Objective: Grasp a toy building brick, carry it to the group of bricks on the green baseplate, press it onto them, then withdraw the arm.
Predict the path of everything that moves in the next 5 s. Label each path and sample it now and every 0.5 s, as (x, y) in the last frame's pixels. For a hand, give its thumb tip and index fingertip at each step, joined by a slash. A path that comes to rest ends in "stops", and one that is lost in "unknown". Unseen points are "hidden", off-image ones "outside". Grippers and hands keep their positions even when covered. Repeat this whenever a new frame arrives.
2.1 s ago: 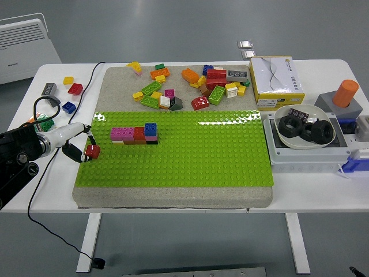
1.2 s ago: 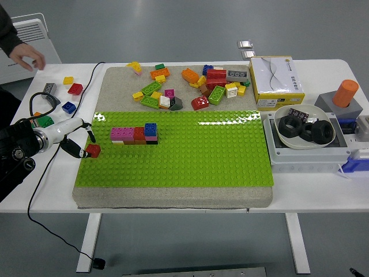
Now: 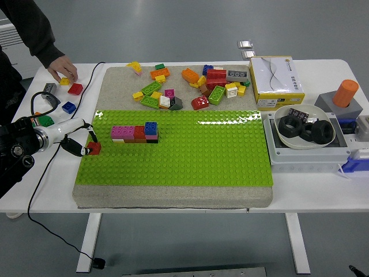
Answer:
left robot hand: (92, 150)/(96, 142) (92, 153)/(96, 145) (91, 156)/(97, 143) (92, 153)/(100, 131) (91, 156)/(99, 134) (91, 159)/(98, 136) (89, 160)/(96, 139) (92, 160)/(97, 143) (93, 158)/(98, 144) stops

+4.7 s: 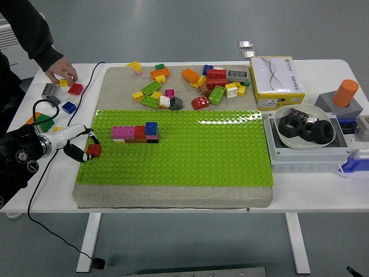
left robot hand: (94, 156)/(98, 144) (93, 158)/(98, 145) (93, 158)/(97, 145) (94, 155)/(97, 144) (94, 155)/(97, 144) (93, 149)/(95, 139) (91, 146)/(95, 137) (90, 150)/(96, 134) (90, 157)/(97, 133) (90, 160)/(96, 137) (91, 159)/(95, 142)
human hand: (59, 83)/(72, 84) (59, 83)/(72, 84) (62, 95)/(76, 99) (77, 109)/(98, 116) (83, 113)/(102, 119) (88, 118)/(103, 120) (88, 117)/(103, 121) (86, 115)/(103, 121) (82, 114)/(103, 120) (80, 109)/(102, 117) (79, 106)/(102, 114)

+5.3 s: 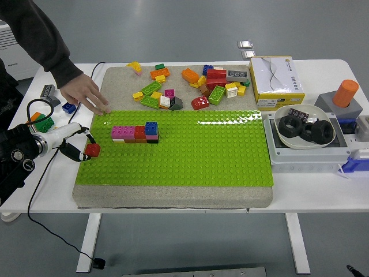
red square brick: (92, 150) (93, 150) (93, 149) (93, 149) (95, 142) (106, 128) (123, 122) (130, 125) (132, 128) (134, 127) (138, 127)
yellow and white brick stack: hidden hidden hidden hidden hidden hidden (60, 87) (61, 102) (89, 147) stops
left robot hand: (91, 158)/(95, 144) (91, 156)/(95, 143) (92, 155)/(95, 143) (92, 155)/(95, 142) (93, 149)/(96, 136) (105, 135)/(107, 121) (122, 129)/(123, 115) (129, 132)/(130, 118) (132, 135)/(133, 121) (134, 133)/(135, 120) (137, 134)/(138, 120)
human hand: (77, 105)/(101, 114) (77, 103)/(102, 114) (77, 102)/(103, 114) (77, 102)/(103, 114) (77, 102)/(103, 114) (71, 95)/(91, 104) (57, 87)/(70, 90) (57, 102)/(69, 101) (74, 140)/(79, 134) (3, 89)/(3, 87) (7, 83)/(2, 87)

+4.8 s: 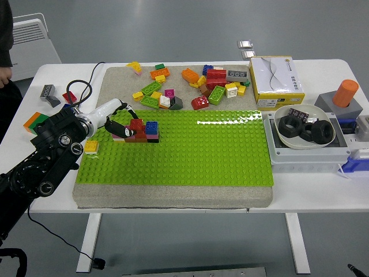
robot's left hand: (129, 118) (132, 121) (133, 118) (133, 116) (133, 115) (132, 117) (132, 117) (133, 117) (133, 123) (132, 126) (130, 127)

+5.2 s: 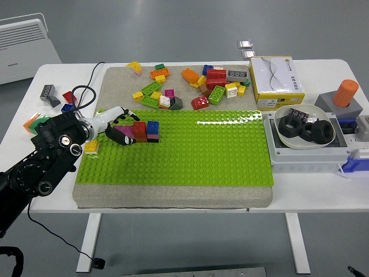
left robot hand: (136, 141)/(140, 120) (130, 139)/(129, 110) (151, 141)/(141, 108) (163, 142)/(148, 116) (159, 144)/(143, 122) (158, 145)/(141, 125) (158, 144)/(142, 125) (158, 141)/(141, 125) (159, 141)/(141, 126) (158, 140)/(142, 123) (157, 133)/(140, 116)

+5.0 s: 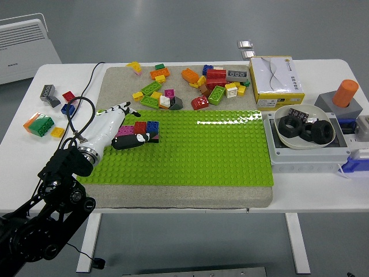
left robot hand: (157, 133)/(140, 116) (122, 119)/(106, 94) (118, 127)/(112, 107) (108, 127)/(103, 109) (111, 131)/(108, 115) (117, 134)/(114, 118) (115, 134)/(114, 118) (91, 149)/(90, 128) (78, 154)/(79, 130) (82, 151)/(86, 129) (87, 151)/(93, 131)

